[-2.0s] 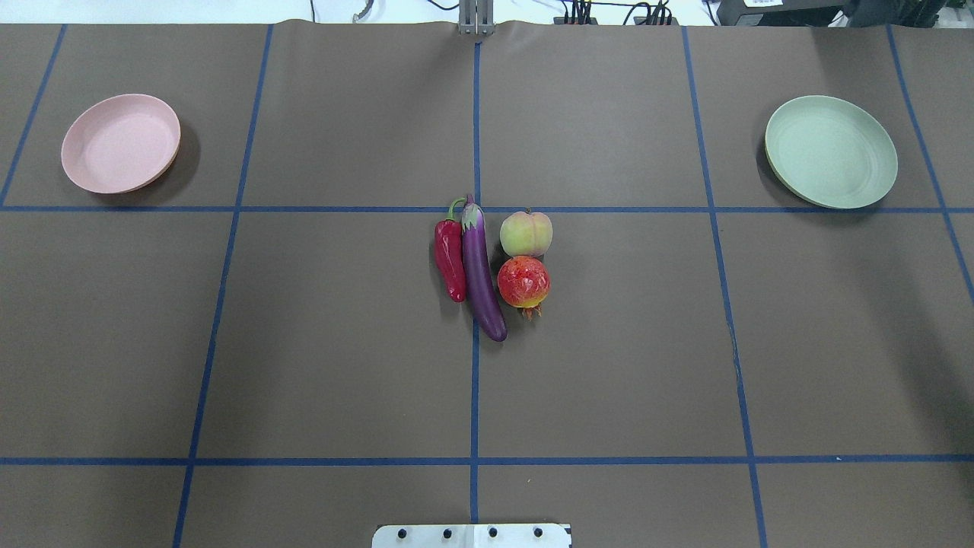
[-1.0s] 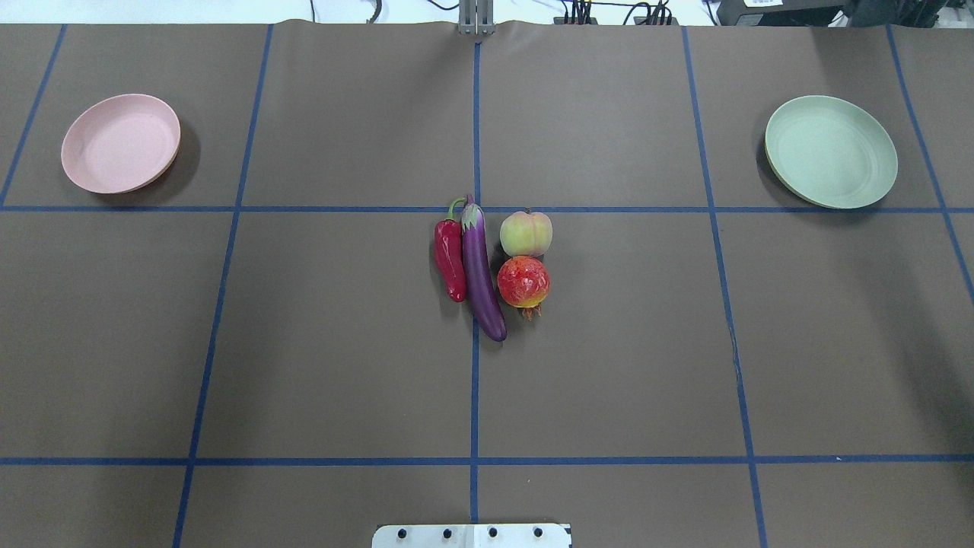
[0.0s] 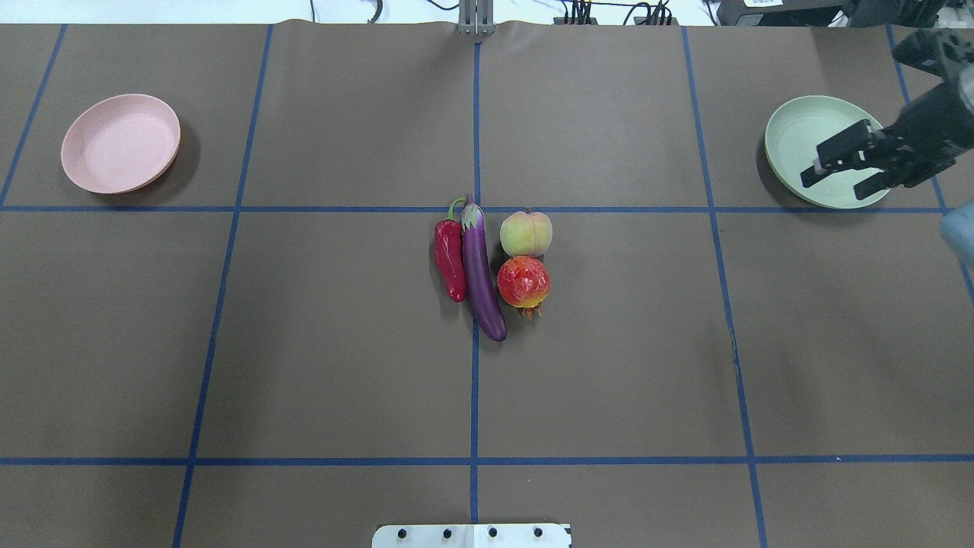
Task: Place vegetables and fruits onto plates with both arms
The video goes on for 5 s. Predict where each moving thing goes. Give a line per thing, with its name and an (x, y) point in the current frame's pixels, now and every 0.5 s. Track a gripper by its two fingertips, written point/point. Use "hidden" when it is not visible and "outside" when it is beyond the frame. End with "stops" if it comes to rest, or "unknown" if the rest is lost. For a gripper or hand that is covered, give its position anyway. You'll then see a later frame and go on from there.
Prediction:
pale green peach: (525, 234) (525, 234) (525, 234) (525, 234) (525, 234) (525, 234) (525, 234) (525, 234) (529, 227) (542, 200) (555, 174)
robot's right gripper: (805, 186)/(855, 197) (654, 195)/(709, 204) (568, 225)/(624, 230) (538, 221)/(593, 228) (522, 218)/(576, 225) (514, 223)/(568, 229) (508, 229)/(561, 235) (502, 227)/(555, 233) (502, 228)/(555, 234) (504, 228)/(549, 234) (533, 168)/(578, 179)

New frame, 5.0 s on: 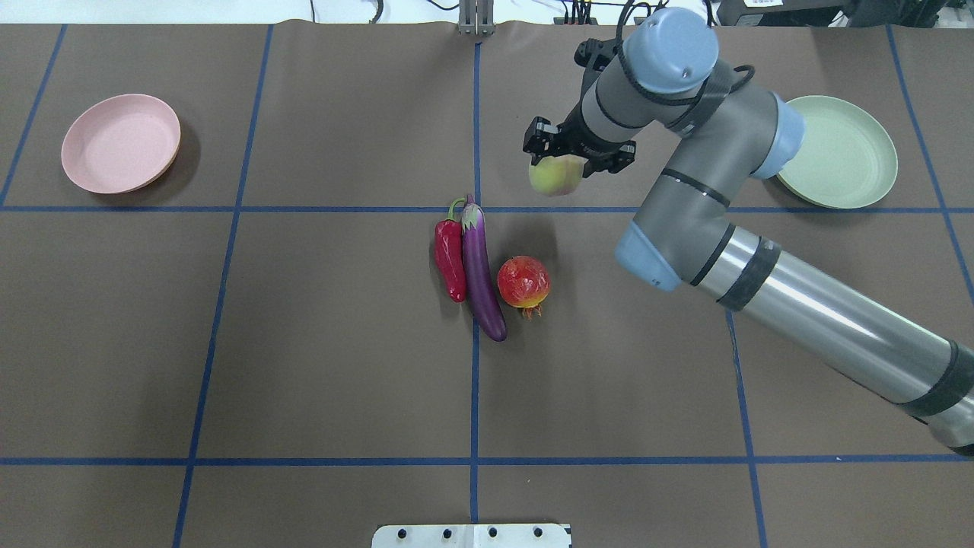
pale green peach: (555, 172) (702, 115) (813, 108) (857, 141) (867, 152) stops
red chili pepper: (450, 256) (450, 256) (450, 256) (450, 256) (450, 256) (450, 256) (450, 256) (449, 256) (446, 256) (401, 229) (330, 186)
robot's left gripper: outside (73, 208)/(127, 193) (258, 227)/(315, 213) (359, 224)/(417, 213) (418, 237)/(475, 230) (426, 249)/(481, 243) (421, 238)/(468, 234) (421, 246)/(463, 242) (426, 251)/(461, 248) (437, 253)/(459, 250) (395, 199)/(418, 194)
robot's right gripper: (540, 162)/(585, 172) (678, 96)/(723, 106) (797, 98)/(842, 103) (837, 136)/(884, 141) (837, 132)/(891, 136) (832, 128)/(885, 133) (832, 128)/(885, 133) (832, 130)/(885, 135) (829, 131)/(882, 137) (829, 134)/(881, 141) (823, 122)/(874, 131)

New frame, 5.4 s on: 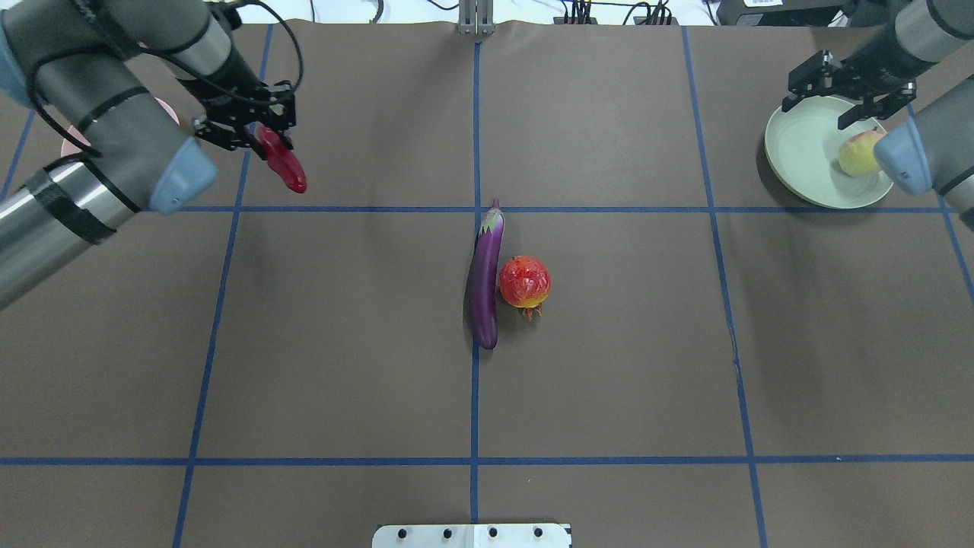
red chili pepper: (277, 154) (130, 127) (96, 131) (124, 134) (142, 123) (143, 123) hidden hidden (143, 123) stops
red pomegranate: (524, 283) (524, 283) (524, 283) (524, 283) (524, 283) (524, 283) (525, 284) (528, 281) (587, 219) (694, 148) (773, 126)
robot's left gripper: (269, 156)/(291, 148) (125, 128)/(148, 121) (85, 130)/(108, 124) (87, 121)/(119, 113) (82, 106)/(139, 92) (108, 98)/(164, 79) (181, 119)/(234, 94) (329, 184)/(380, 154) (408, 220)/(460, 192) (446, 256)/(500, 240) (447, 267)/(502, 266)
robot's right gripper: (783, 112)/(834, 127) (659, 167)/(711, 187) (592, 215)/(646, 235) (543, 248)/(596, 272) (518, 270)/(568, 297) (508, 265)/(556, 294) (506, 270)/(554, 299) (510, 273)/(548, 296) (552, 213)/(590, 239) (680, 131)/(721, 151) (761, 112)/(803, 124)

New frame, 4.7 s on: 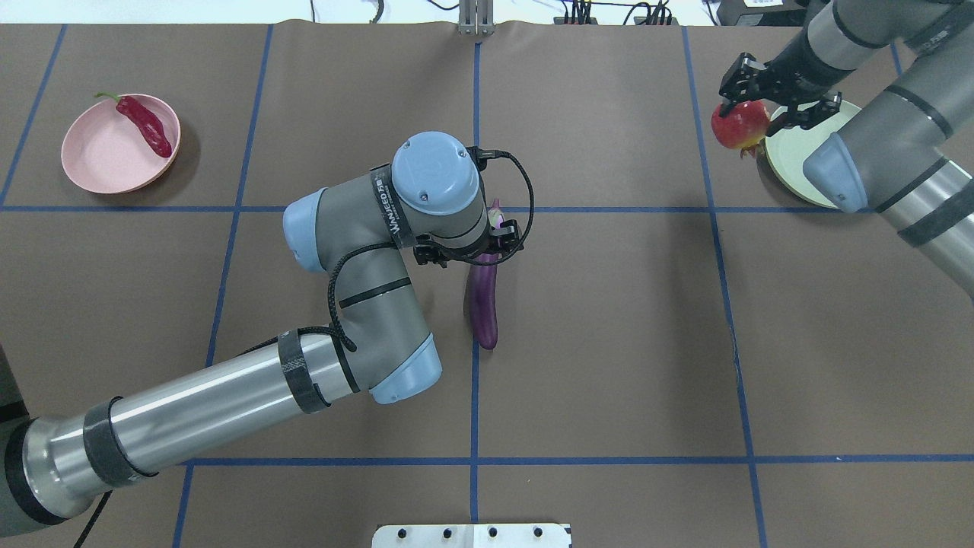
purple eggplant: (485, 279) (485, 279) (488, 264) (444, 234) (291, 194) (172, 170) (139, 144) (105, 118) (98, 123) (92, 130) (86, 137)
red pomegranate: (740, 125) (795, 126) (822, 132) (826, 142) (815, 153) (811, 156) stops
robot's left gripper: (447, 260)/(502, 253) (452, 270)/(505, 271) (473, 271)/(505, 271) (453, 232)/(476, 230) (274, 192)/(298, 186) (140, 174)/(162, 163) (70, 143)/(90, 130) (84, 122)/(105, 107) (80, 121)/(126, 89) (45, 140)/(103, 113) outside/(33, 178)
robot's right gripper: (719, 117)/(760, 134) (780, 117)/(822, 127) (809, 125)/(852, 133) (811, 136)/(857, 144) (796, 127)/(851, 137) (774, 118)/(827, 134) (765, 116)/(818, 135) (769, 125)/(823, 144) (776, 120)/(830, 140) (833, 110)/(887, 132) (912, 156)/(968, 165)

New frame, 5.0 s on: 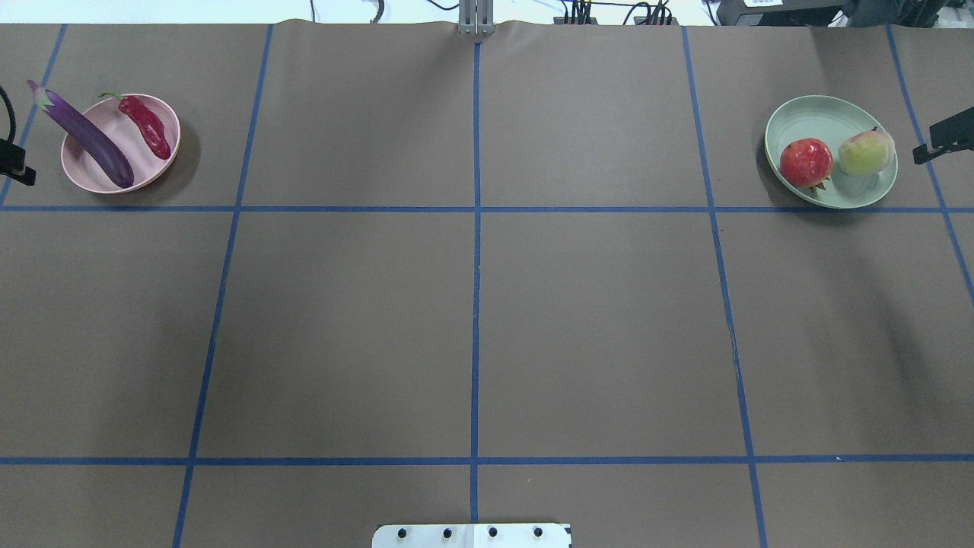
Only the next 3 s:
robot's left gripper: outside/(27, 179) outside outside outside outside stops
robot's right gripper: (917, 159)/(972, 166) outside outside outside outside stops

